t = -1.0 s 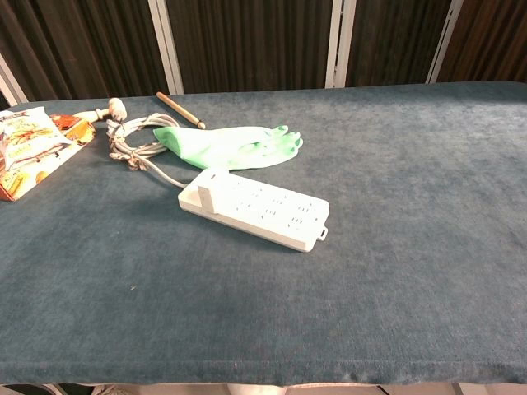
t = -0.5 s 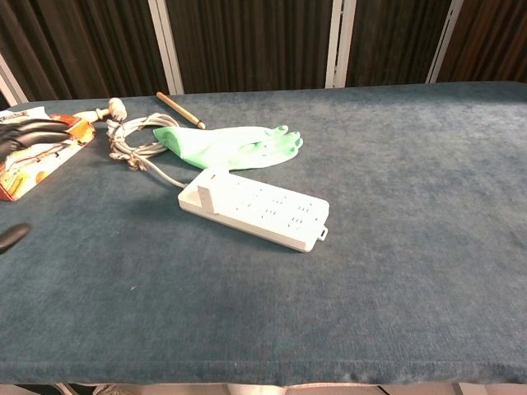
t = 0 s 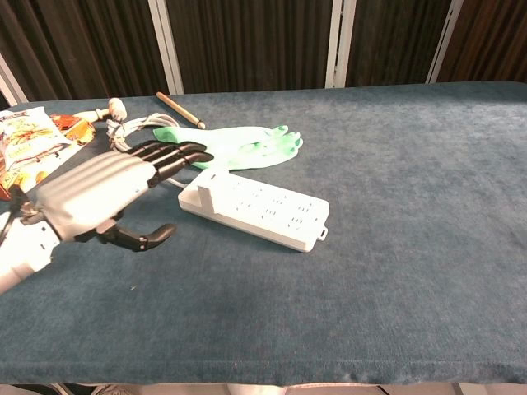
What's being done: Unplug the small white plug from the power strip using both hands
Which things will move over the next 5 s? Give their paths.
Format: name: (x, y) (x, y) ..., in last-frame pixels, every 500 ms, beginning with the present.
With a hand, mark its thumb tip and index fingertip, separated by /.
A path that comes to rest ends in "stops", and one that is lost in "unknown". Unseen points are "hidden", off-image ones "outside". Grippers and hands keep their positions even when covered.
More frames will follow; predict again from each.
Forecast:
small white plug: (214, 193) (214, 193) (214, 193) (215, 193) (220, 196) (225, 196) (229, 197) (231, 198) (231, 199) (228, 184) (192, 144)
white power strip: (254, 210) (254, 210) (254, 210) (255, 210) (261, 212) (265, 212) (268, 213) (270, 214) (270, 215) (267, 217) (266, 218)
left robot hand: (173, 228)/(212, 157) (199, 218)/(234, 161) (210, 218)/(241, 163) (215, 216)/(243, 166) (221, 218)/(248, 172) (226, 218)/(252, 175) (230, 218)/(255, 177) (231, 221)/(256, 179) (232, 221)/(256, 182) (232, 207)/(250, 174) (198, 167)/(213, 135)
right robot hand: outside outside outside outside outside (413, 231)/(360, 174) (367, 235)/(321, 183) (342, 241)/(295, 212) (334, 245)/(287, 213) (332, 247)/(285, 215) (351, 225)/(302, 195)

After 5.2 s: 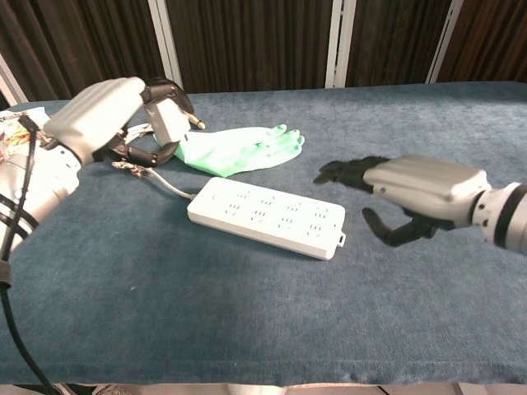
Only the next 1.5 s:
small white plug: (168, 121) (128, 184) (125, 192) (125, 197)
left robot hand: (175, 144)/(191, 111) (135, 202)/(150, 177) (106, 184)/(121, 129) outside
right robot hand: (365, 211)/(315, 181) (427, 142)/(371, 98) (490, 137)/(435, 87) outside

